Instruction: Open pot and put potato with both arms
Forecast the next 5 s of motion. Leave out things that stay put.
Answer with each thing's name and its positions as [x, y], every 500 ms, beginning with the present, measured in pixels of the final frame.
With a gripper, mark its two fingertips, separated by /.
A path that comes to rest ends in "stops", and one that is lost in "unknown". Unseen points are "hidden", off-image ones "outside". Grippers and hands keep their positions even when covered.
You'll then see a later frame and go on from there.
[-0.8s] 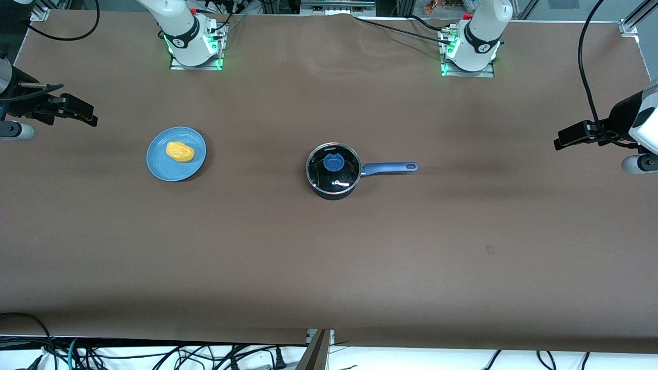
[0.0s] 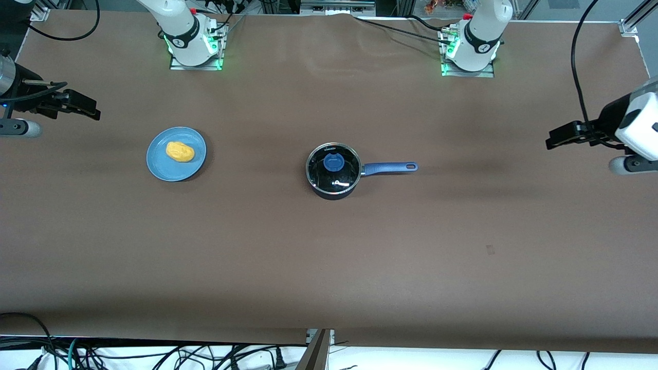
glass lid with blue knob: [333, 168] [333, 168] [333, 168] [333, 168] [333, 168] [332, 168] [384, 184] [439, 200] [484, 208] [499, 208] [498, 208]
robot's left gripper: [548, 145]/[588, 141] [458, 163]/[494, 157] [349, 175]/[380, 166] [322, 169]/[351, 162] [319, 168]/[346, 162] [323, 166]/[342, 162] [327, 169]/[347, 165] [411, 196]/[434, 197] [495, 207]/[516, 212] [493, 203]/[511, 208] [495, 204]/[520, 209]
robot's right gripper: [58, 115]/[97, 117] [58, 113]/[97, 114] [59, 113]/[98, 115] [59, 113]/[98, 114] [59, 113]/[98, 114] [59, 113]/[99, 114] [65, 116]/[103, 117] [81, 112]/[118, 108] [106, 135]/[135, 115] [144, 157]/[158, 131] [168, 160]/[178, 136]

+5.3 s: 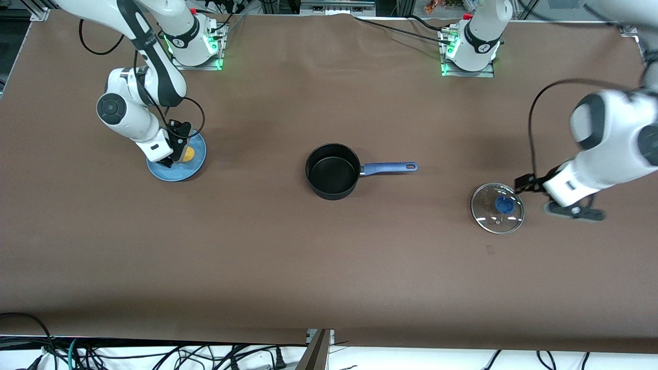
yellow potato: [180, 151] [192, 150] [215, 149] [261, 148] [310, 160] [328, 175] [330, 176] [328, 174] [324, 174] [330, 174] [330, 174]
robot's left gripper: [517, 191]/[548, 197] [556, 146]/[595, 145] [547, 136]/[587, 134] [547, 137]/[587, 135] stops
robot's right gripper: [176, 162]/[184, 140] [176, 160]/[181, 144] [183, 159]/[194, 142] [248, 153]/[265, 141] [301, 158]/[320, 153] [318, 172]/[336, 170] [321, 172]/[338, 169] [316, 173]/[343, 169] [271, 165]/[303, 164] [163, 163]/[199, 169] [78, 151]/[118, 153]

